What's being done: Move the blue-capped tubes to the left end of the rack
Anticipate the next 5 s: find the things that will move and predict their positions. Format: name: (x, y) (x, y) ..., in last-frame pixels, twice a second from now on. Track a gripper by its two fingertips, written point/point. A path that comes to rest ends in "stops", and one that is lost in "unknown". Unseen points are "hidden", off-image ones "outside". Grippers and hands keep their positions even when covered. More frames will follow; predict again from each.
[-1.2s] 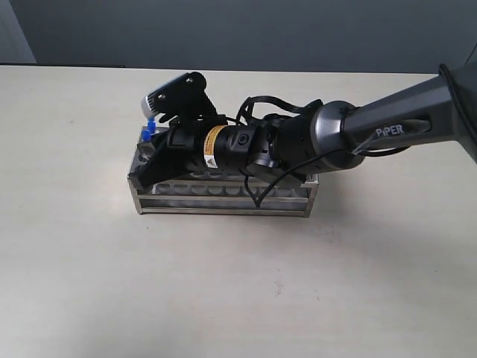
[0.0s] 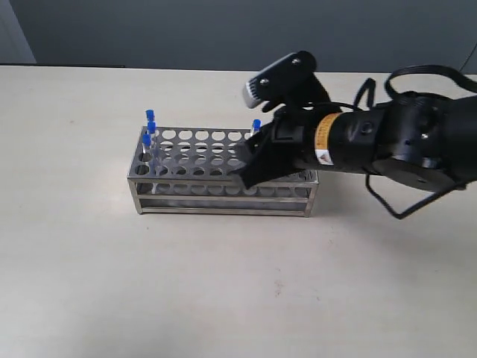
blue-capped test tube: (253, 151) (253, 151) (253, 151) (251, 151) (249, 146) (233, 139) (209, 132) (185, 125) (152, 124) (140, 142) (143, 164)
robot's right gripper: (233, 152)/(259, 133) (259, 144)/(284, 124) (245, 134)/(271, 116) (249, 137)/(260, 128) (248, 134)/(255, 129) (241, 113)/(248, 107) (242, 89)/(250, 83) (189, 105)/(198, 99) (144, 116)/(153, 109) (131, 129)/(140, 122) (137, 151)/(144, 145)

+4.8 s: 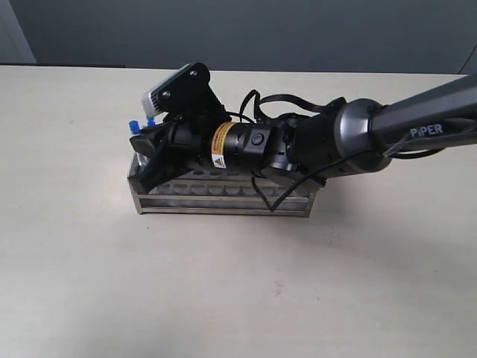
blue-capped test tube: (142, 156) (144, 171) (145, 176) stops
robot's right gripper: (136, 142)/(144, 135) (139, 163)/(147, 157) (135, 169)/(156, 154) (149, 160)/(180, 140) (241, 103)/(241, 103) outside outside stops

